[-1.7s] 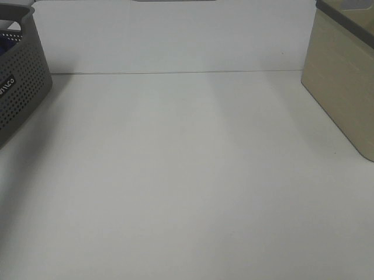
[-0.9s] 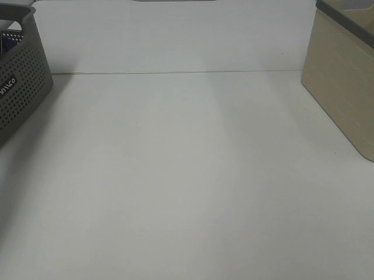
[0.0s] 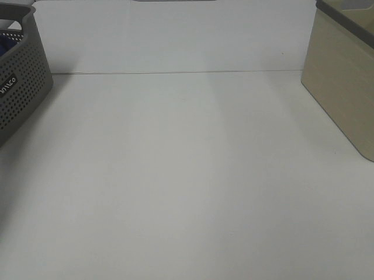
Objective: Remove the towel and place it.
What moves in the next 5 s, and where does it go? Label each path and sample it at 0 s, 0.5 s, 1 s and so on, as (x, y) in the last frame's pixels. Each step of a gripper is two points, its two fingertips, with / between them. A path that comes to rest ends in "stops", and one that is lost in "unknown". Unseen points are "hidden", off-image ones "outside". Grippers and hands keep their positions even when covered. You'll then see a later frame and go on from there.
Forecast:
blue towel: (6, 45) (6, 45) (6, 45) (5, 46) (5, 45) (7, 39) (32, 41) (47, 43) (49, 45) (46, 47) (55, 47)
right gripper: outside outside outside outside outside outside outside (302, 128)/(317, 89) (201, 76)/(211, 42) (110, 40)/(117, 15) (59, 31)/(64, 20)

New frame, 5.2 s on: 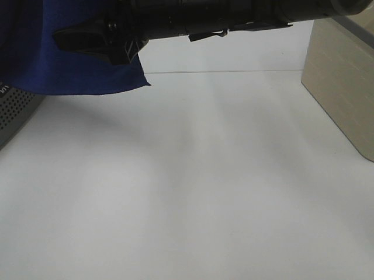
blue towel: (63, 47) (58, 47) (59, 48) (62, 50) (74, 41) (86, 32) (95, 33) (205, 59) (183, 60) (174, 55) (168, 50)
right gripper: (54, 40)/(57, 35) (65, 98)/(67, 94) (85, 93)/(87, 88) (107, 82)/(108, 78) (140, 66)/(140, 61) (171, 50)/(170, 45) outside outside outside outside outside

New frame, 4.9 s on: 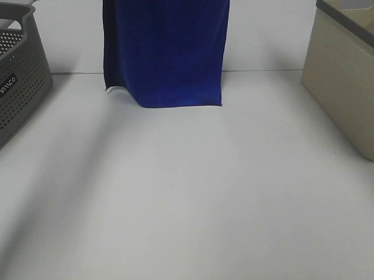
blue towel: (167, 51) (172, 47) (163, 43) (162, 45) (179, 46) (181, 46) (172, 49) (171, 61) (168, 74) (168, 79) (180, 125)
left gripper: outside outside outside outside outside outside outside outside outside (2, 13)/(7, 9) (5, 86)/(10, 82)
right gripper: outside outside outside outside outside outside outside outside outside (335, 27)/(341, 33) (338, 84)/(344, 90)

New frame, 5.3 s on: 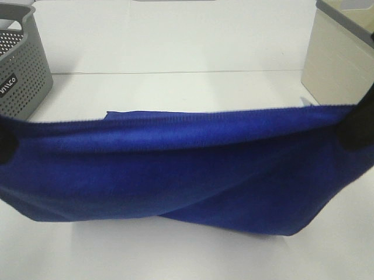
blue towel: (184, 168) (175, 192) (172, 201) stops
left gripper: (7, 160)/(13, 154) outside outside outside outside outside outside outside outside (29, 119)/(69, 128) (41, 108)/(78, 113)
right gripper: (340, 140)/(347, 147) (330, 241)/(338, 246) outside outside outside outside outside outside outside (282, 104)/(314, 108) (273, 93)/(319, 99)

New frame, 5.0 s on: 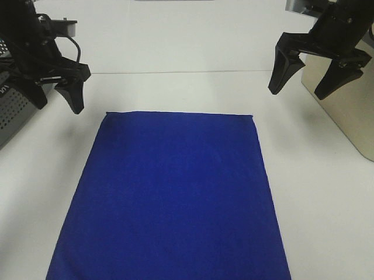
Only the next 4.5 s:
left gripper: (41, 108)/(78, 113) (70, 107)/(102, 110) (81, 119)/(111, 123) (85, 122)/(113, 124) (86, 121)/(115, 123) (88, 121)/(116, 123) (90, 121)/(118, 122) (101, 122)/(129, 121) (113, 124)/(133, 124) (124, 127)/(130, 127)
right gripper: (273, 93)/(319, 99) (251, 87)/(292, 95) (242, 107)/(280, 117) (237, 115)/(274, 127) (235, 115)/(271, 127) (236, 115)/(271, 126) (233, 114)/(269, 125) (221, 112)/(256, 124) (218, 119)/(243, 124) (229, 126)/(236, 126)

